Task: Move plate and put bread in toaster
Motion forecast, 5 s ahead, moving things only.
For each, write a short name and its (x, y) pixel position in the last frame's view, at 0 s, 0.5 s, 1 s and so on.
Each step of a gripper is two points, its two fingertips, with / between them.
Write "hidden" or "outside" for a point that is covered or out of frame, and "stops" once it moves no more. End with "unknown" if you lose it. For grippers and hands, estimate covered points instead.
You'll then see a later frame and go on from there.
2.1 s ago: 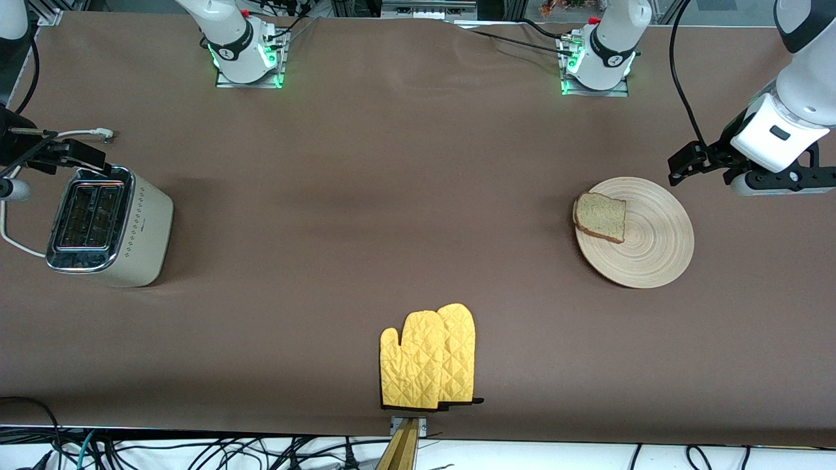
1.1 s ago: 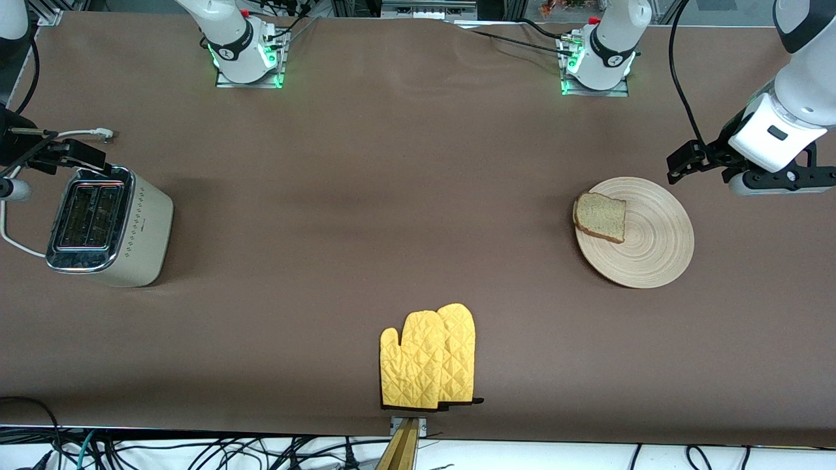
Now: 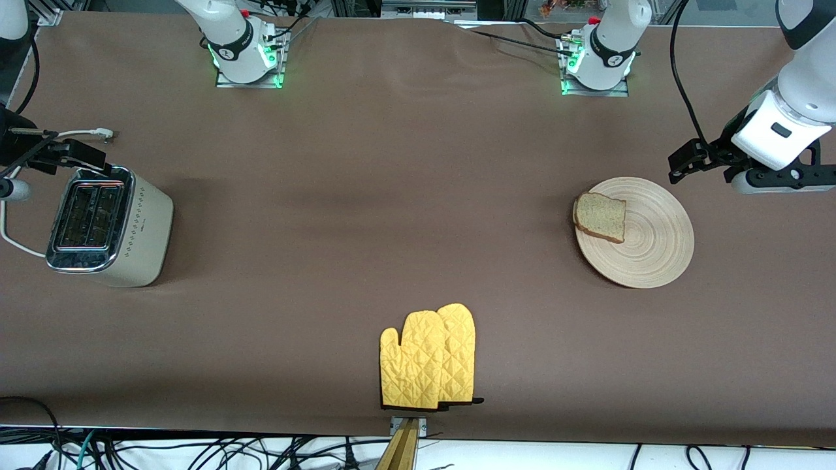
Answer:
round wooden plate: (635, 232) (635, 232) (635, 232) (635, 232) (635, 232) (635, 232) (635, 232) (635, 232) (635, 232) (631, 222) (588, 226)
slice of bread: (600, 217) (600, 217) (600, 217) (600, 217) (600, 217) (600, 217) (600, 217) (600, 217) (600, 217) (598, 202) (556, 203)
robot's left gripper: (673, 178)/(723, 177) (670, 174)/(720, 172) (670, 173)/(719, 172) (669, 174)/(719, 172) (680, 197)/(716, 190) (711, 224)/(732, 222) (707, 227)/(712, 233) (690, 226)/(693, 233) (674, 224)/(675, 230) (671, 223)/(671, 224) (657, 216)/(656, 217)

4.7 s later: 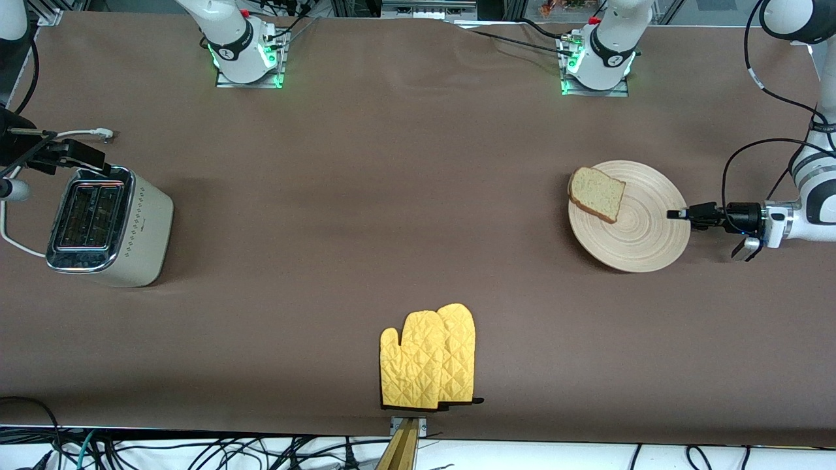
round wooden plate: (630, 217) (564, 231) (499, 246) (451, 253) (434, 252) stops
slice of bread: (597, 195) (533, 208) (470, 222) (422, 232) (405, 234) stops
robot's left gripper: (668, 215)/(668, 216) (630, 225)/(629, 226) (538, 249)/(538, 250) (489, 250)/(490, 251) (480, 242)/(482, 244) (520, 234)/(531, 246) (582, 227)/(603, 247) (611, 217)/(647, 235) (656, 181)/(707, 194) (677, 181)/(728, 189) (688, 179)/(739, 182)
robot's right gripper: (57, 170)/(107, 172) (57, 170)/(107, 172) (57, 170)/(107, 172) (57, 170)/(107, 172) (57, 170)/(107, 172) (57, 170)/(107, 172) (57, 170)/(107, 172) (92, 186)/(140, 185) (127, 191)/(171, 186) (181, 208)/(217, 206) (252, 219)/(288, 224)

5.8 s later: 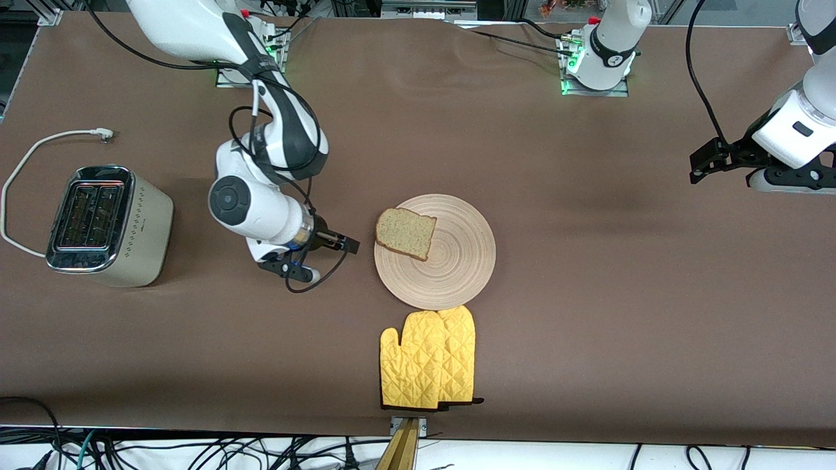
slice of bread: (406, 234) (406, 234) (406, 234) (406, 234) (406, 234) (407, 234) (408, 235) (407, 233) (373, 225) (299, 207) (184, 185)
robot's right gripper: (320, 239)/(354, 249) (343, 240)/(375, 250) (360, 237)/(392, 246) (370, 234)/(401, 242) (370, 230)/(402, 237) (372, 223)/(398, 229) (381, 223)/(389, 225) (386, 222)/(389, 222) (366, 219)/(368, 220) (285, 198)/(288, 198) (148, 175)/(151, 175)

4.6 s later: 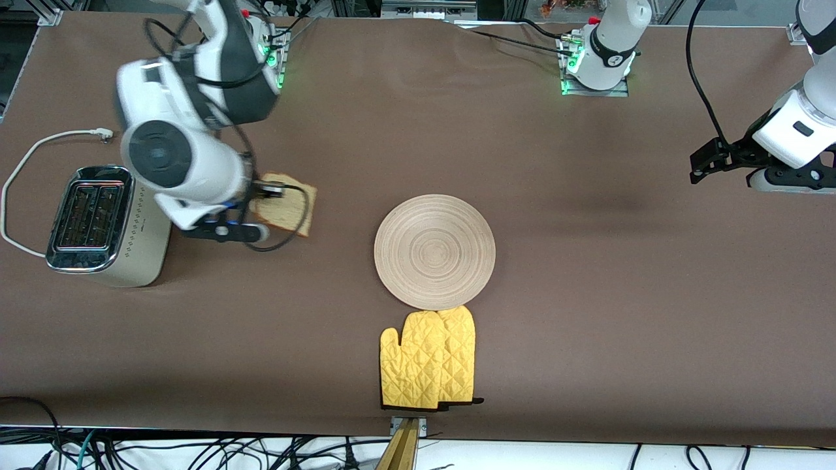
slice of bread: (283, 204) (161, 182) (84, 184) (57, 199) (66, 213) (76, 221) (84, 223) (90, 223) (94, 222) (97, 222) hidden
robot's right gripper: (260, 193)/(263, 193) (122, 171)/(125, 171) (31, 170)/(35, 171) (14, 190)/(18, 191) (25, 206)/(29, 206) (29, 211)/(33, 211) (46, 216)/(50, 216) (55, 221)/(59, 221) (66, 223)/(69, 223) (76, 223)/(80, 224) (68, 227)/(102, 229)

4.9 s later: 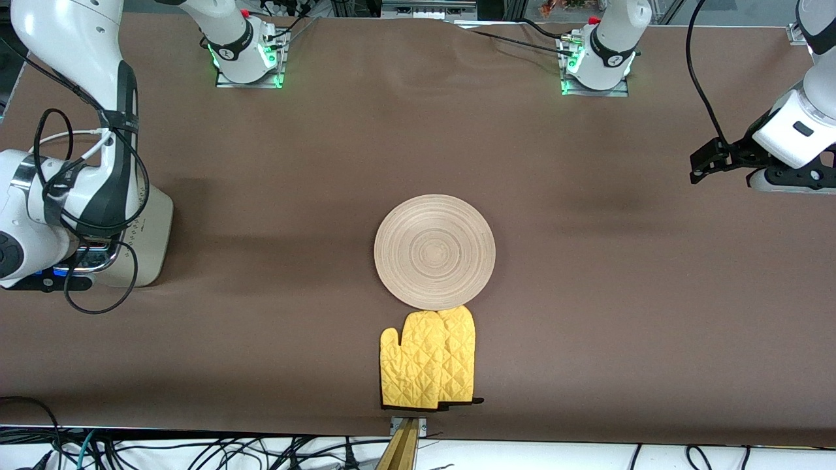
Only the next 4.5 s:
robot's right gripper: (71, 226)/(99, 228) (48, 220)/(102, 225) (53, 196)/(105, 200) (93, 201)/(144, 199) (103, 201)/(153, 193) (61, 192)/(113, 188) (26, 172)/(81, 170) (44, 167)/(96, 165) (50, 171)/(101, 168) (52, 173)/(103, 170)

